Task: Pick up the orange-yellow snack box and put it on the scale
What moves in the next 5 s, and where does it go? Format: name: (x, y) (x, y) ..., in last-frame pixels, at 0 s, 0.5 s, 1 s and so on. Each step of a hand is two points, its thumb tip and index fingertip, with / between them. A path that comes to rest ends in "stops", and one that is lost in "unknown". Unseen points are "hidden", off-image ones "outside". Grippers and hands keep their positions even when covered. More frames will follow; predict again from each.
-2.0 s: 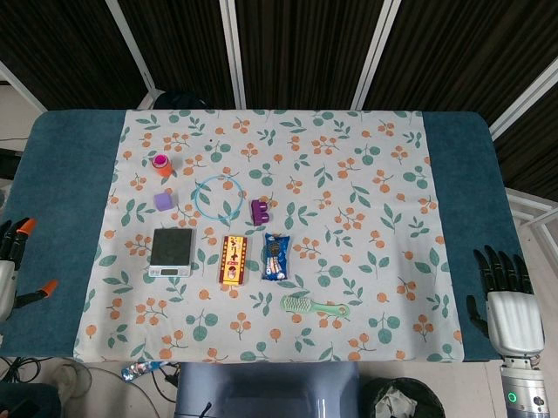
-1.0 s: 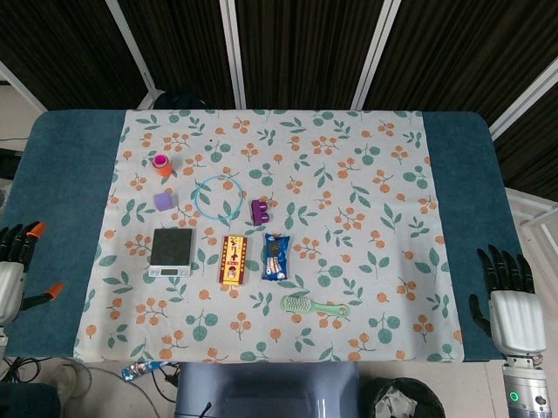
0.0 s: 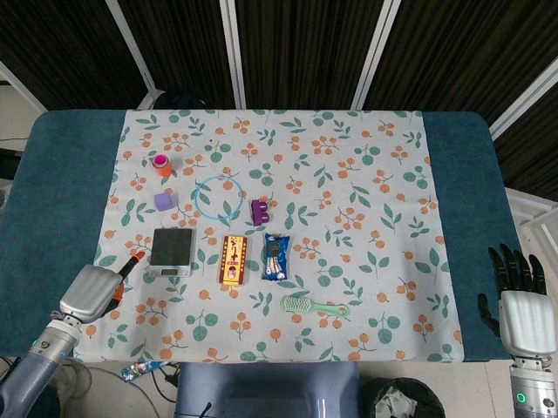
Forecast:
left robot hand: (121, 284)/(143, 253) (126, 293)/(145, 264) (129, 295)/(148, 268) (130, 296)/(149, 269) (131, 295)/(150, 268) (133, 295)/(152, 269) (134, 296)/(153, 271) (134, 296)/(153, 271) (133, 286)/(153, 258) (163, 287)/(187, 240) (199, 279)/(225, 242)

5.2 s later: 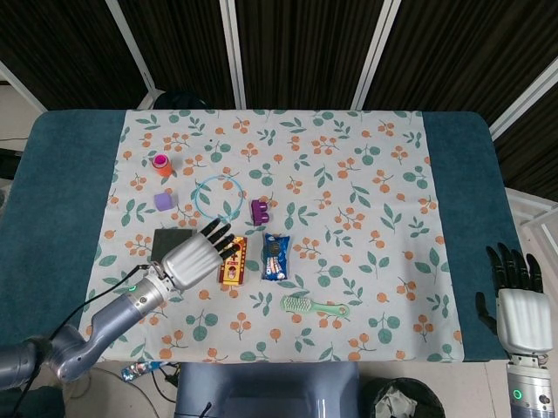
orange-yellow snack box: (233, 259) (233, 259) (233, 259) (234, 259) (231, 255) (224, 249) hidden hidden hidden hidden (167, 246)
left robot hand: (214, 274)/(239, 245) (224, 278)/(257, 246) (226, 277)/(269, 254) (222, 275)/(267, 260) (222, 272)/(264, 256) (209, 258)/(247, 233) (184, 248)/(213, 214) (159, 248)/(179, 212) (139, 250)/(153, 217) (155, 256)/(170, 223) (169, 260)/(186, 228)

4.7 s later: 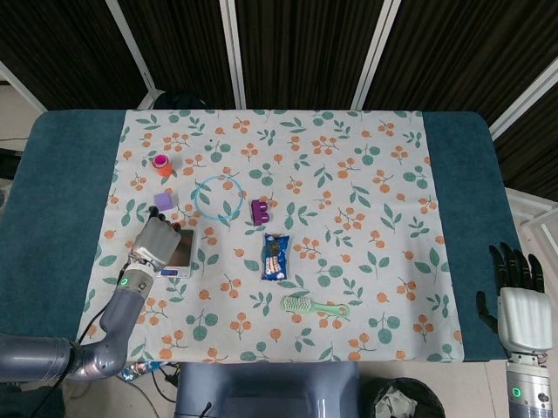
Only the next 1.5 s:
left robot hand: (161, 258)/(177, 226) (173, 261)/(193, 229) (177, 261)/(198, 218) (191, 250)/(214, 193)

